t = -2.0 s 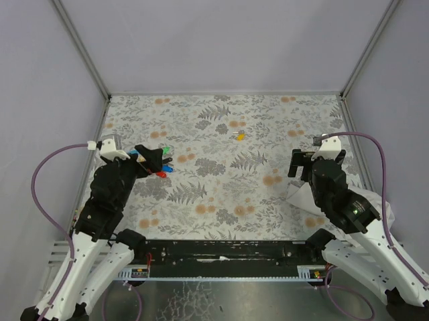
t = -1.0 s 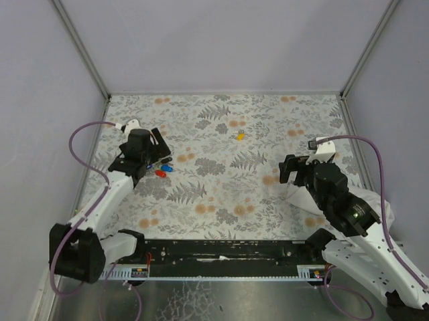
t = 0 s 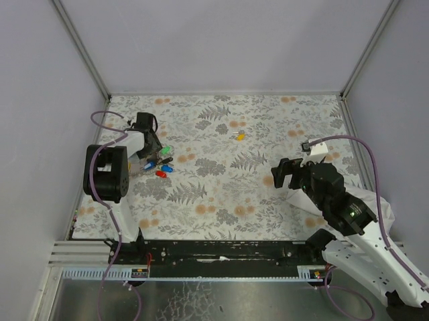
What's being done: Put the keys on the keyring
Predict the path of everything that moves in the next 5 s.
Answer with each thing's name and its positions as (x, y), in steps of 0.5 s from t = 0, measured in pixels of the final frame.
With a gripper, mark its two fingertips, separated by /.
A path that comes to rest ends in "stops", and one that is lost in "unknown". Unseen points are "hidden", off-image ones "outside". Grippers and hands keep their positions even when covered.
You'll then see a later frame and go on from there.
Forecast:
large keyring with blue handle and coloured tags: (147, 162) (175, 170) (211, 197) (212, 200) stops
robot's left gripper: (146, 155)/(155, 150) (183, 164)/(188, 164) (219, 197)/(225, 199) (200, 186)/(217, 190) (185, 188)/(200, 186) (193, 190)/(199, 189) (206, 180)/(208, 180) (194, 175)/(200, 175) (190, 180)/(198, 180) stops
robot's right gripper: (272, 169)/(296, 164) (266, 172)/(289, 167) (264, 174)/(286, 168) (249, 182)/(267, 178) (222, 186)/(235, 180) (222, 190)/(228, 187) (229, 202)/(239, 199) (230, 185)/(239, 180) (223, 181)/(231, 175) (221, 180)/(226, 176) (223, 181)/(224, 180)

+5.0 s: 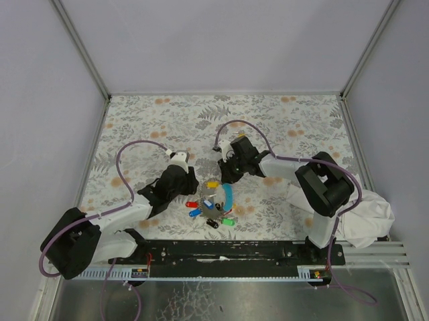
large keyring with blue handle and coloured tags: (212, 203) (212, 203) (213, 196) (219, 188) (222, 190) (224, 195) (223, 199) stops
robot's left gripper: (190, 181)/(198, 182) (192, 183)/(199, 184) (198, 175)/(204, 177) (203, 168)/(209, 171) (210, 171)/(215, 176) (213, 177)/(216, 183) (215, 179)/(217, 185) (216, 180)/(218, 185) (216, 180)/(217, 183) (215, 184)/(215, 184) (219, 179)/(219, 179)
robot's right gripper: (223, 181)/(224, 180) (222, 179)/(222, 179) (218, 168)/(218, 168) (218, 162)/(218, 162) (220, 173)/(220, 173) (221, 176)/(221, 176) (218, 178)/(218, 178) (218, 179)/(218, 179) (218, 183)/(218, 183) (218, 185)/(218, 185) (220, 183)/(222, 173)

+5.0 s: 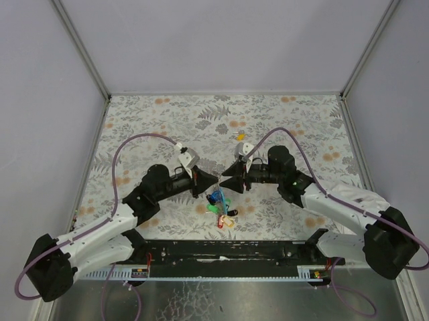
robot's left gripper: (219, 179)/(219, 179) (215, 175)/(215, 175) (217, 179)/(217, 179) (220, 181)/(220, 181) (221, 181)/(221, 181) (206, 181)/(208, 183) (211, 181)/(213, 183) (215, 182)/(216, 185) (215, 179)/(217, 182) stops
robot's right gripper: (220, 184)/(222, 174) (223, 181)/(223, 172) (223, 184)/(222, 174) (220, 183)/(219, 177) (220, 183)/(220, 183) (220, 181)/(220, 181) (220, 181)/(220, 181) (219, 180)/(219, 180) (219, 180)/(219, 180) stops

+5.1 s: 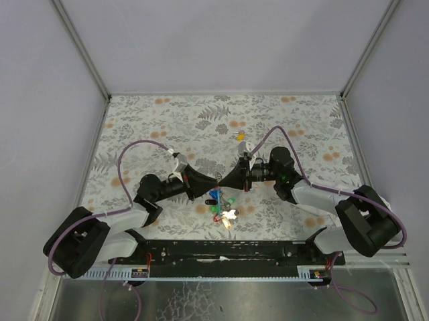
robot's left gripper: (217, 179)/(218, 181) (214, 182)/(214, 182) (216, 184)/(216, 184) (218, 183)/(218, 183) (220, 184)/(220, 184) (219, 183)/(219, 184) (205, 181)/(208, 185) (208, 183)/(211, 187) (212, 186)/(214, 191) (213, 187)/(216, 191) (211, 184)/(216, 194)

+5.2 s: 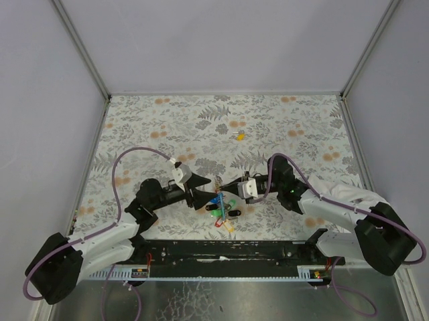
key with yellow tag: (239, 136) (239, 136) (239, 136) (239, 136) (239, 136) (239, 136) (239, 136) (239, 136) (239, 136) (243, 141) (258, 154)
robot's left gripper: (212, 181)/(218, 193) (211, 184)/(216, 197) (215, 188)/(217, 196) (217, 191)/(218, 195) (217, 192)/(218, 193) (214, 191)/(214, 191) (210, 179)/(210, 179) stops
robot's right gripper: (220, 188)/(220, 188) (220, 189)/(220, 189) (219, 192)/(219, 192) (218, 193)/(218, 193) (218, 193)/(218, 193) (219, 188)/(219, 181) (225, 145)/(237, 134) (242, 134)/(250, 133) (243, 130)/(249, 131) (245, 136)/(245, 136) (260, 150)/(260, 150)

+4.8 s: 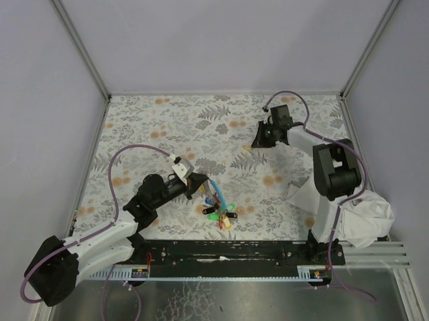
key with yellow tag: (249, 148) (273, 163) (261, 191) (256, 198) (255, 200) (248, 192) (251, 192) (254, 191) (255, 189) (255, 186) (255, 186)
robot's right gripper: (253, 146)/(253, 146) (274, 158)/(274, 158) (266, 186)/(266, 186) (253, 192)/(261, 194) (251, 202)/(258, 203) (232, 186)/(240, 186) (242, 190)/(252, 184) (246, 193)/(254, 188) (250, 190)/(254, 188) (248, 177)/(255, 176) (251, 178)/(258, 176)

